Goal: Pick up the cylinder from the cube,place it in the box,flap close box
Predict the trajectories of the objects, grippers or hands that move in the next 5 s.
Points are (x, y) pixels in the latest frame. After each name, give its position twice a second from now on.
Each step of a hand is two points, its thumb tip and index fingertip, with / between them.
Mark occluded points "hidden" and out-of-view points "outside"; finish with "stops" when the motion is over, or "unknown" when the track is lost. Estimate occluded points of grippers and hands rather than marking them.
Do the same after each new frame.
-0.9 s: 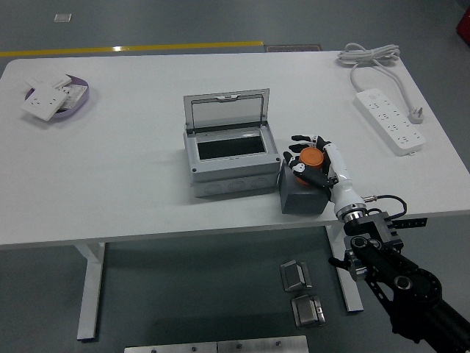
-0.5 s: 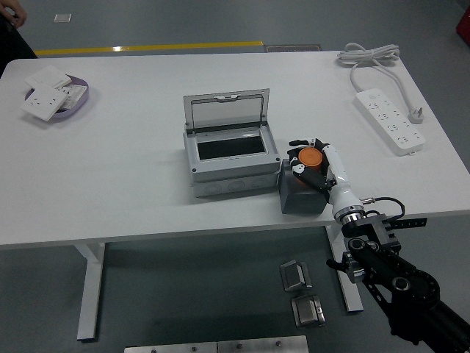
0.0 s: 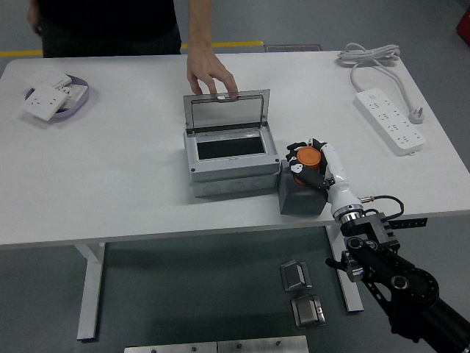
orange cylinder: (308, 165) (298, 132) (239, 137) (241, 137) (236, 137) (234, 138) (234, 151) (234, 155) stops
gray box with transparent hinged lid: (231, 146) (228, 148) (228, 148) (227, 148) (227, 148) (227, 148) (227, 148) (227, 148) (227, 148) (227, 149) (227, 155)
white and black robot hand: (289, 155)/(287, 147) (278, 126)/(275, 119) (216, 138)/(209, 131) (221, 140)/(215, 133) (215, 139)/(208, 129) (212, 141)/(206, 127) (193, 141)/(188, 125) (199, 87)/(196, 69) (231, 93)/(231, 79) (230, 107)/(230, 91) (224, 124)/(222, 107)
human hand on the right: (199, 95)/(214, 96) (220, 115)/(227, 124) (217, 115)/(224, 123) (214, 121)/(223, 123) (213, 119)/(221, 124) (214, 119)/(222, 124) (215, 120)/(225, 124) (215, 123)/(235, 124) (214, 124)/(237, 124) (214, 124)/(237, 124) (214, 120)/(234, 120)
human hand on the left: (38, 29)/(40, 35) (118, 23)/(120, 29) (124, 23)/(126, 30) (120, 25)/(121, 32) stops

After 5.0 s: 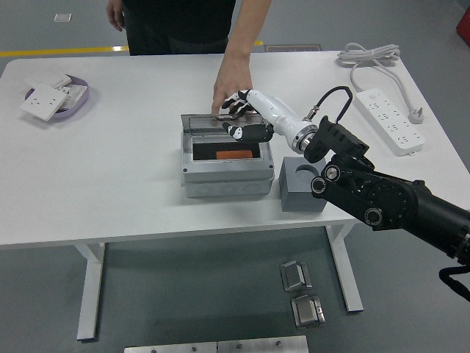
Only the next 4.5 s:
white and black robot hand: (224, 124)/(222, 107) (225, 136)/(222, 118) (255, 117)/(255, 98) (328, 102)/(332, 85) (365, 104)/(379, 82) (378, 101)/(401, 74) (392, 99)/(418, 74) (404, 99)/(431, 75) stops
human hand on the right: (214, 120)/(234, 120) (212, 106)/(221, 122) outside outside outside outside outside outside outside outside
human hand on the left: (120, 24)/(122, 31) (98, 16)/(100, 22) outside outside outside outside outside outside outside outside

